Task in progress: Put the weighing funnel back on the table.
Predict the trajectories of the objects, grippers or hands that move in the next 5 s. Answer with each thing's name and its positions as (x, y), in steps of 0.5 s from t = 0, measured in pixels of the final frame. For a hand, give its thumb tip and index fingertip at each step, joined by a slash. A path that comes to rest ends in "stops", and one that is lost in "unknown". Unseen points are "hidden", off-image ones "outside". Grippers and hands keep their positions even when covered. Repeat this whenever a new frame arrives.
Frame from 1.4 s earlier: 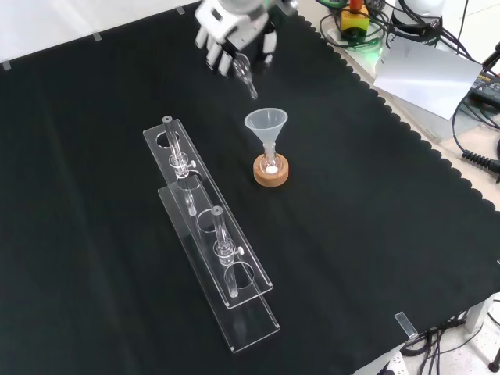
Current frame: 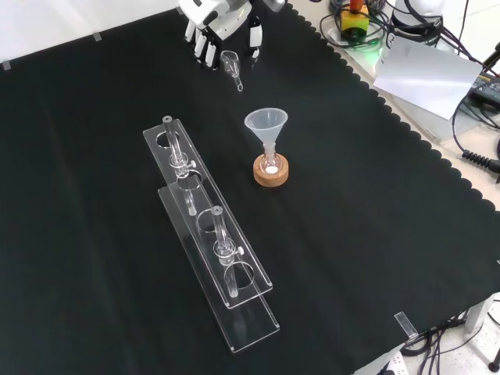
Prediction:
glass weighing funnel: (232, 68) (226, 80) (220, 93) (216, 106) (214, 119) (212, 133) (213, 141) (213, 145) (214, 147) stops
five-fingered robot hand: (251, 66)/(217, 67) (244, 78)/(210, 80) (237, 91)/(204, 93) (233, 104)/(200, 106) (232, 117)/(199, 119) (230, 130)/(198, 133) (230, 138)/(198, 141) (230, 142)/(199, 145) (230, 145)/(200, 147) (231, 148)/(201, 151) (224, 145)/(195, 145)

